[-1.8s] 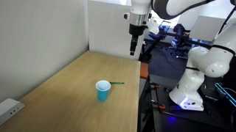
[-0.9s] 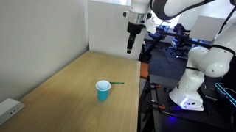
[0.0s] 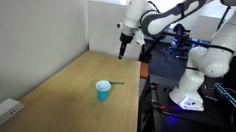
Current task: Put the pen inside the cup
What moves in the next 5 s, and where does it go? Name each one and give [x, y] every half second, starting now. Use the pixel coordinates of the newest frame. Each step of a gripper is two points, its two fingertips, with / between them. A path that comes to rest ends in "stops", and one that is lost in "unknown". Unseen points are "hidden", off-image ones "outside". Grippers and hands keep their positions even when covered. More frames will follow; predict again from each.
gripper: [121, 51]/[120, 58] [118, 59]/[118, 66] [116, 68]/[116, 75] [116, 73]/[116, 80] [116, 75]/[116, 82] [115, 77]/[116, 84] [114, 78]/[114, 84] [113, 78]/[114, 84] [113, 80]/[113, 84] [112, 81]/[112, 83] [112, 80]/[112, 81]

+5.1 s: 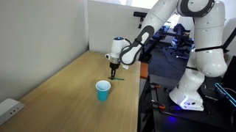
green pen: [116, 79] [118, 71] [119, 62] [117, 59] [115, 57] [114, 59] [113, 60] [115, 63] [115, 65] [114, 67] [109, 69]
gripper: [112, 78]/[112, 79] [114, 69]/[114, 70] [115, 60]/[114, 62] [112, 56]/[111, 57] [111, 54]/[110, 55] [110, 54]/[109, 55] [110, 55]/[108, 56] [111, 56]/[109, 57] [114, 60]/[112, 60] [112, 62]/[110, 62] [107, 63]/[105, 64]

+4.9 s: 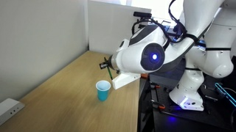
green pen: [109, 69] [109, 70] [108, 72] [104, 73] hidden hidden hidden hidden hidden hidden hidden
gripper: [107, 63]/[105, 64] [109, 64]/[106, 65] [108, 66]/[106, 67] [105, 68]/[103, 68] [102, 70]/[99, 70] [100, 73]/[98, 74] [100, 73]/[98, 74] [100, 74]/[98, 74] [101, 75]/[98, 76] [101, 77]/[99, 77] [101, 79]/[99, 79]

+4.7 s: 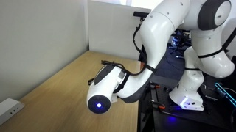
gripper: [101, 78]/[99, 78] [101, 79]/[99, 79] [101, 79]/[99, 80] [104, 79]/[96, 81] [107, 79]/[93, 81] [107, 77]/[94, 79] [108, 74]/[95, 75] [105, 72]/[92, 73] [105, 69]/[93, 71] [106, 69]/[96, 71] [107, 68]/[98, 71]

